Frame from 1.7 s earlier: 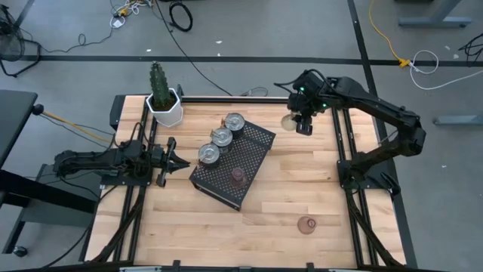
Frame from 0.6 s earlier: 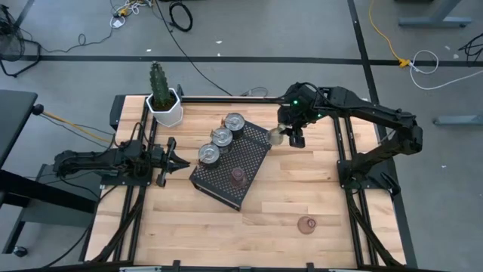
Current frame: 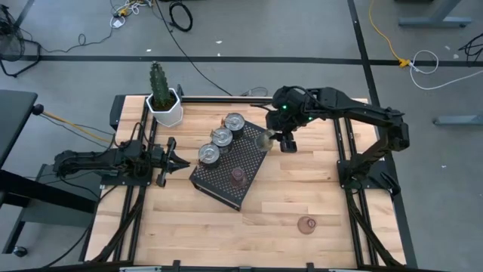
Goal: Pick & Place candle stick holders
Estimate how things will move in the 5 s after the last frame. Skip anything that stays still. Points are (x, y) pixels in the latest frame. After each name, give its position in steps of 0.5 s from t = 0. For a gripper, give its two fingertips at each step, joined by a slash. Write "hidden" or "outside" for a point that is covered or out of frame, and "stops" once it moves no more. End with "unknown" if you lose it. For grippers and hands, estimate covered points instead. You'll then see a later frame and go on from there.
green glass candlestick holder: (265, 141) (260, 148) (255, 154) (253, 154) (250, 154) (246, 155) stops
robot's right gripper: (269, 138)/(268, 129) (263, 147)/(261, 138) (259, 153)/(256, 144) (256, 152)/(253, 143) (253, 151)/(251, 142) (249, 154)/(246, 145) (247, 154)/(244, 145) (248, 154)/(244, 145) stops

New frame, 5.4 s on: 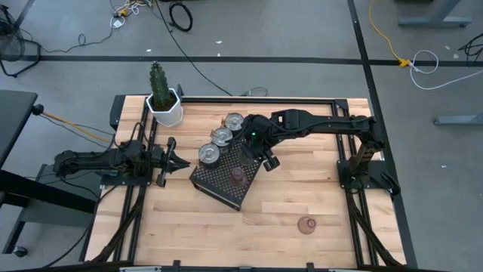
robot's right gripper: (251, 157)/(246, 149) (251, 156)/(246, 147) (251, 157)/(246, 148) (252, 159)/(245, 146) (253, 160)/(246, 144) (264, 156)/(259, 141) (259, 157)/(256, 149) (257, 154)/(256, 153) (255, 154)/(255, 154) (252, 154)/(252, 154) (257, 150)/(257, 150)

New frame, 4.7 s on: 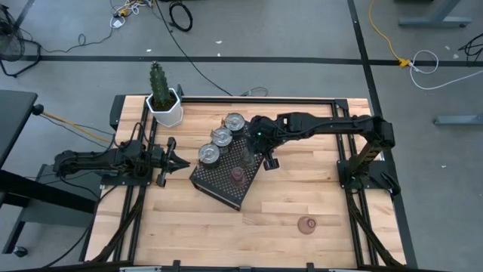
robot's right gripper: (253, 151)/(253, 151) (258, 148)/(258, 148) (272, 148)/(272, 148) (282, 151)/(282, 150) (285, 159)/(285, 159) (289, 178)/(288, 175) (296, 194)/(291, 181) (306, 207)/(297, 189) (314, 218)/(303, 201) (316, 227)/(303, 210) (321, 233)/(307, 216)

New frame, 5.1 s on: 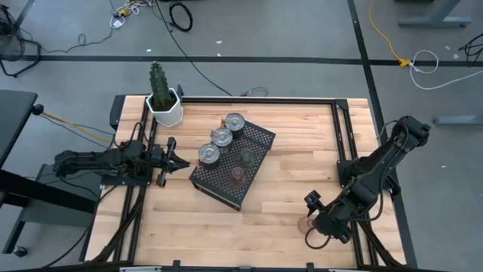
robot's right gripper: (322, 233)/(308, 217) (320, 232)/(307, 216) (323, 233)/(309, 213) (323, 233)/(309, 214) (319, 233)/(305, 215) (316, 234)/(302, 216) (315, 233)/(303, 218) (314, 232)/(304, 219) stops

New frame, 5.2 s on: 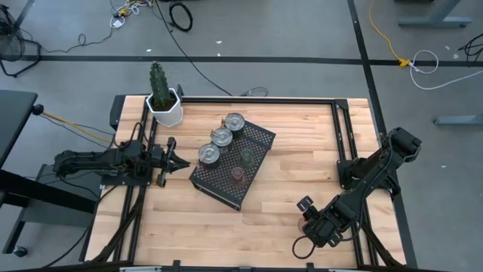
pink glass candlestick holder: (307, 225) (310, 221) (308, 212) (305, 204) (303, 196) (300, 188) (296, 179) (286, 166) (276, 153) (269, 146) (265, 141)
robot's right gripper: (313, 230)/(306, 222) (311, 227)/(305, 219) (304, 218)/(299, 208) (304, 205)/(299, 196) (303, 197)/(299, 187) (303, 189)/(300, 178) (301, 179)/(298, 169) (290, 165)/(288, 155) (276, 151)/(275, 142) (269, 143)/(268, 134) (266, 137)/(267, 128)

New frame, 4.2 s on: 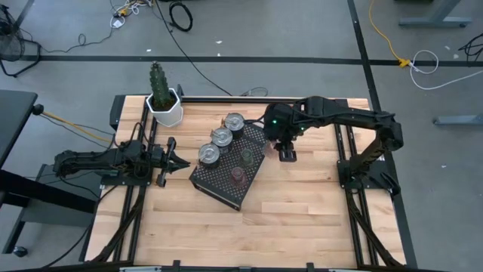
pink glass candlestick holder: (272, 149) (267, 144) (263, 139) (259, 134) (261, 135) (263, 135) (261, 138) (260, 142) stops
robot's right gripper: (274, 148)/(273, 139) (266, 140)/(266, 131) (265, 133)/(266, 124) (261, 132)/(262, 123) (262, 133)/(263, 125) (266, 132)/(266, 123) (263, 137)/(263, 128) (262, 140)/(262, 131) (260, 139)/(262, 130) (258, 140)/(260, 132) (256, 140)/(258, 132)

